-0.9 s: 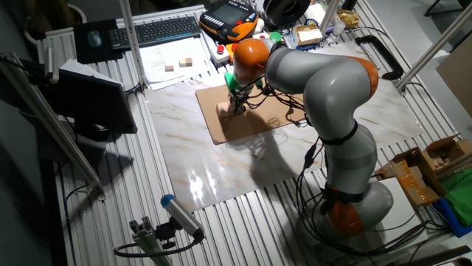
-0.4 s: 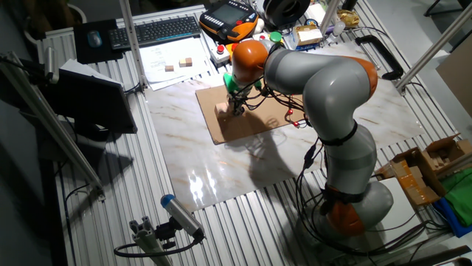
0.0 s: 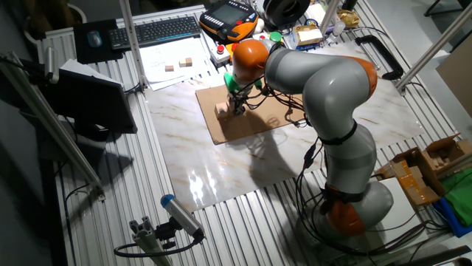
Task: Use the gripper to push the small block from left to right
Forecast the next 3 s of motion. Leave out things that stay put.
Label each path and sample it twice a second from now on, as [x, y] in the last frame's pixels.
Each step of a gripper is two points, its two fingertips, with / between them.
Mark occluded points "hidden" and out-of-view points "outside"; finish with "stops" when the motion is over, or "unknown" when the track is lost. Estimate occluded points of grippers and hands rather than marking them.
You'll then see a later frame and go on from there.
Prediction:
gripper: [231, 103]/[234, 113] [232, 102]/[235, 112] [231, 100]/[236, 113] [235, 95]/[241, 110] [246, 91]/[253, 103] [254, 96]/[258, 100] [260, 100]/[260, 100]

